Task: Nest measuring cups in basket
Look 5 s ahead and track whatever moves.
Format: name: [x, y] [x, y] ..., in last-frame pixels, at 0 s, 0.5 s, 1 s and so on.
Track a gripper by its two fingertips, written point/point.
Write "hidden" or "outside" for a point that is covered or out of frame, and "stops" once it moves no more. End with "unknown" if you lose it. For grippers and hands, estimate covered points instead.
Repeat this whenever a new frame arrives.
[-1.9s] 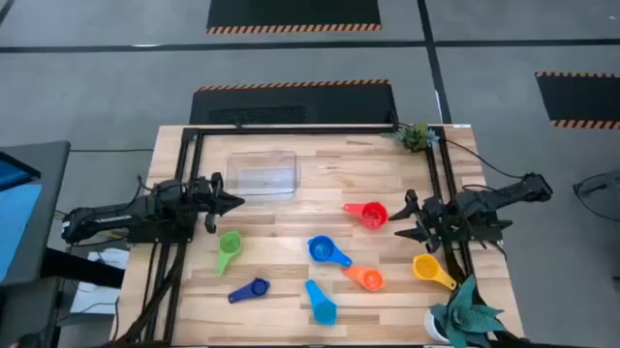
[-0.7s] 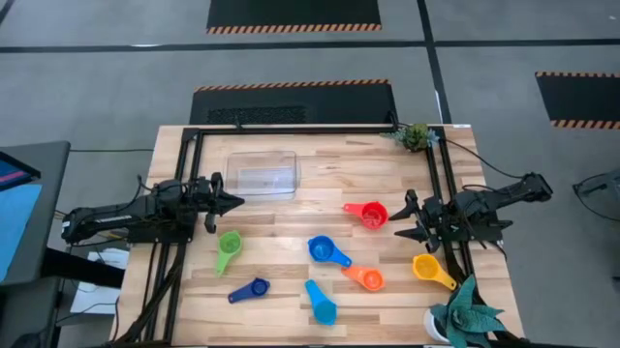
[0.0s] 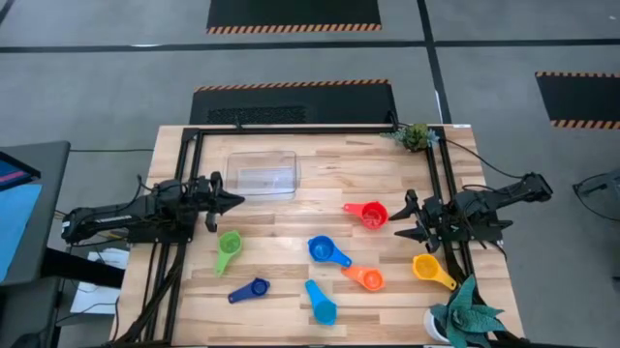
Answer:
blue measuring cup: [327, 251] [327, 251] [327, 251] [327, 251] [327, 251] [327, 251] [327, 251] [327, 251] [326, 251] [339, 238] [361, 213]
robot's left gripper: [245, 200]/[245, 200] [243, 187]/[243, 187] [240, 177]/[240, 177] [238, 174]/[238, 174] [238, 173]/[238, 173] [237, 172]/[237, 172] [238, 174]/[238, 174] stops
robot's right gripper: [394, 234]/[388, 219] [394, 234]/[388, 219] [401, 187]/[397, 180] [398, 174]/[396, 175] [410, 162]/[409, 152] [355, 193]/[359, 182] [330, 225]/[330, 214] [320, 243]/[319, 233] [319, 246]/[318, 237] [331, 223]/[331, 223] [370, 195]/[371, 195]

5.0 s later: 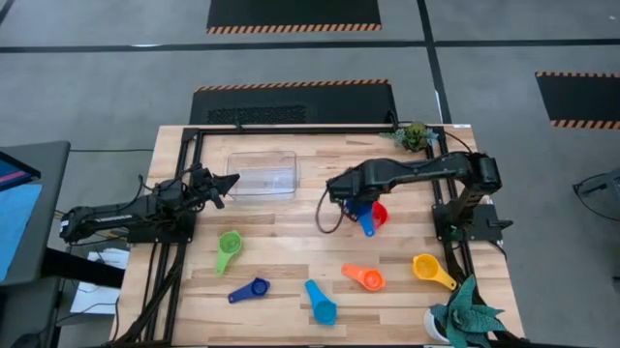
robot's left gripper: [240, 176]/[240, 176] [240, 176]/[240, 176] [240, 176]/[240, 176] [240, 176]/[240, 176] [240, 176]/[240, 176] [240, 176]/[240, 176] [240, 176]/[240, 176] [240, 176]/[240, 176] [239, 174]/[239, 174] [236, 169]/[236, 169] [235, 156]/[235, 156]
robot's right gripper: [370, 195]/[371, 195] [383, 205]/[384, 205] [382, 211]/[383, 211] [377, 210]/[378, 210] [387, 210]/[388, 211] [387, 214]/[391, 217] [380, 216]/[389, 221] [348, 233]/[359, 229] [337, 234]/[345, 226] [367, 193]/[374, 185] [397, 237]/[403, 230]

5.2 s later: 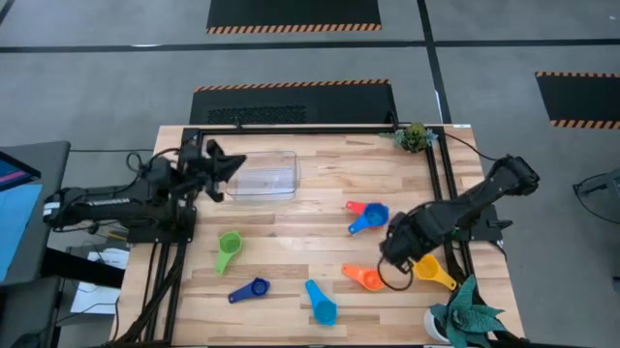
yellow measuring cup: [431, 270] [431, 270] [431, 270] [425, 268] [411, 263] [393, 253] [362, 228] [364, 223] [370, 218] stops
robot's left gripper: [249, 157]/[249, 157] [291, 172]/[291, 172] [293, 174]/[293, 174] [293, 175]/[293, 175] [293, 175]/[293, 175] [289, 188]/[289, 188] [255, 179]/[255, 179] [240, 183]/[240, 183] stops
robot's right gripper: [417, 252]/[423, 245] [431, 255]/[434, 247] [429, 258]/[435, 247] [426, 261]/[434, 250] [412, 255]/[413, 255] [394, 243]/[394, 243] [370, 218]/[370, 218] [380, 220]/[380, 220] [389, 216]/[389, 216] [387, 213]/[390, 214] [380, 210]/[385, 212]

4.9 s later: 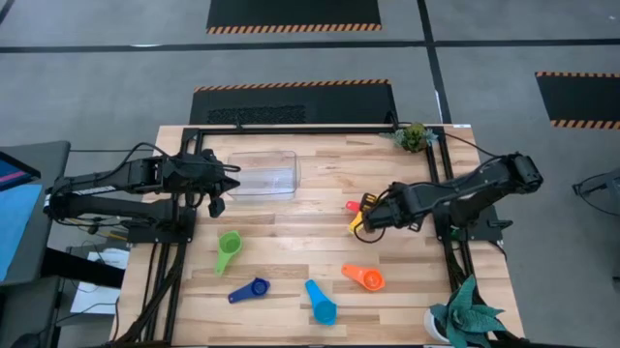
green measuring cup: [228, 249] [228, 249] [228, 249] [228, 249] [228, 249] [228, 249] [237, 251] [299, 238] [316, 234] stops
navy measuring cup: [251, 290] [251, 290] [251, 290] [251, 290] [251, 290] [251, 290] [251, 290] [251, 290] [251, 290] [263, 285] [297, 263]
robot's left gripper: [239, 184]/[239, 184] [239, 184]/[239, 184] [235, 187]/[235, 187] [231, 215]/[231, 216] [226, 226]/[229, 230] [211, 238]/[212, 241] [211, 248]/[211, 248] [240, 251]/[240, 251] [220, 284]/[220, 284] [223, 302]/[223, 302] [267, 279]/[267, 279]
robot's right gripper: [381, 210]/[384, 211] [379, 213]/[388, 216] [334, 226]/[341, 225] [318, 217]/[322, 211] [333, 225]/[336, 217] [333, 219]/[337, 212] [332, 219]/[337, 212] [332, 227]/[336, 220] [339, 228]/[342, 221] [346, 228]/[350, 220] [347, 231]/[350, 223]

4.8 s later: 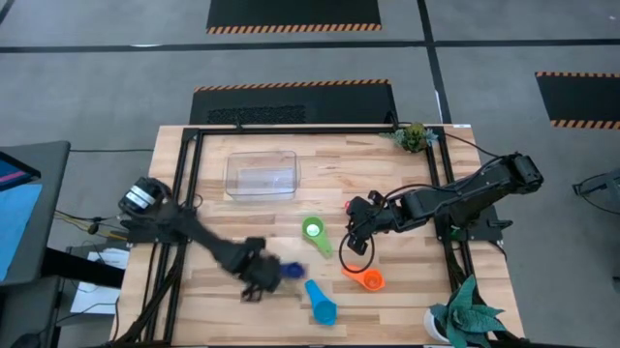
green measuring cup: [317, 234] [317, 234] [317, 234] [324, 228] [329, 222] [328, 216] stops
navy measuring cup: [286, 271] [313, 250] stops
robot's left gripper: [261, 272]/[261, 272] [256, 295]/[256, 295] [286, 253]/[286, 253] [297, 240]/[297, 240] [317, 221]/[317, 221] [270, 233]/[270, 233] [251, 225]/[251, 225] [235, 227]/[235, 227] [231, 232]/[231, 232] [229, 237]/[229, 237] [230, 240]/[230, 240]
robot's right gripper: [345, 228]/[349, 221] [362, 240]/[365, 232] [371, 256]/[375, 249] [374, 256]/[378, 248] [376, 253]/[380, 246] [380, 249]/[384, 242] [372, 245]/[376, 237] [335, 224]/[335, 215] [334, 197]/[333, 189] [325, 207]/[322, 199] [320, 203]/[317, 196]

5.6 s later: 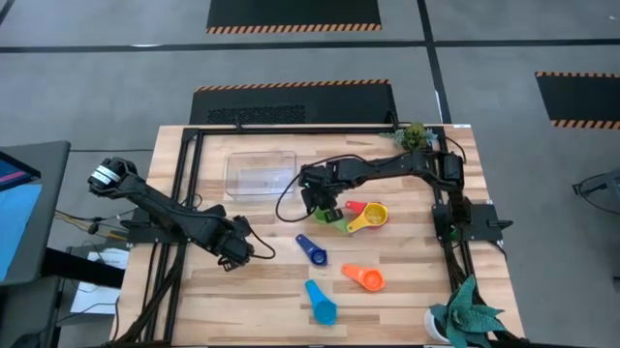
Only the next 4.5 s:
green measuring cup: [328, 216] [326, 221] [323, 224] [320, 224] [333, 218] [351, 211] [365, 208] [369, 209] stops
robot's left gripper: [231, 238]/[231, 238] [231, 238]/[231, 238] [232, 238]/[232, 238] [233, 236]/[233, 236] [234, 234]/[234, 234] [234, 234]/[234, 234] [235, 233]/[235, 233] [235, 235]/[235, 235] [234, 237]/[234, 237] [245, 242]/[245, 242]
robot's right gripper: [318, 206]/[316, 199] [317, 210]/[315, 203] [319, 212]/[317, 205] [320, 212]/[320, 209] [323, 203]/[323, 201] [354, 190]/[355, 188] [381, 201]/[383, 199] [384, 205]/[386, 203] [387, 200]/[393, 194] [384, 215]/[389, 204]

